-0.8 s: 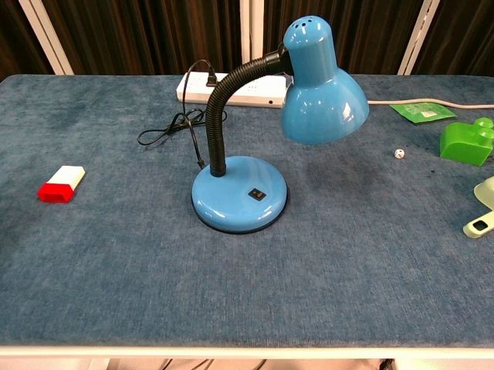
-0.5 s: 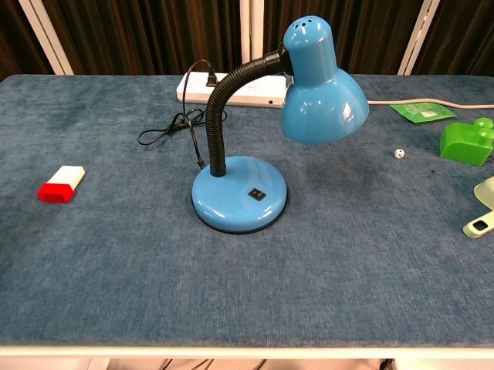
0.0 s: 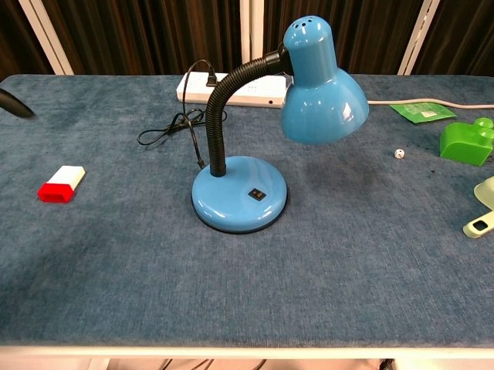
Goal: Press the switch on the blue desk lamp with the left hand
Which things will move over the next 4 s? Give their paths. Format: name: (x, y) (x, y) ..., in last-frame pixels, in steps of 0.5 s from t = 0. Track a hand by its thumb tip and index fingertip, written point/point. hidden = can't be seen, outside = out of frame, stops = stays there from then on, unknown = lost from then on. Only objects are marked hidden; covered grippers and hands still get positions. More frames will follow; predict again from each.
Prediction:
five-fingered robot hand: (0, 189)/(34, 116) (150, 239)/(207, 186) (190, 241)/(240, 189) (213, 243)/(260, 193) (211, 244)/(261, 197) (212, 247)/(264, 199) (210, 241)/(265, 194) (125, 218)/(159, 179) (0, 197)/(2, 173)

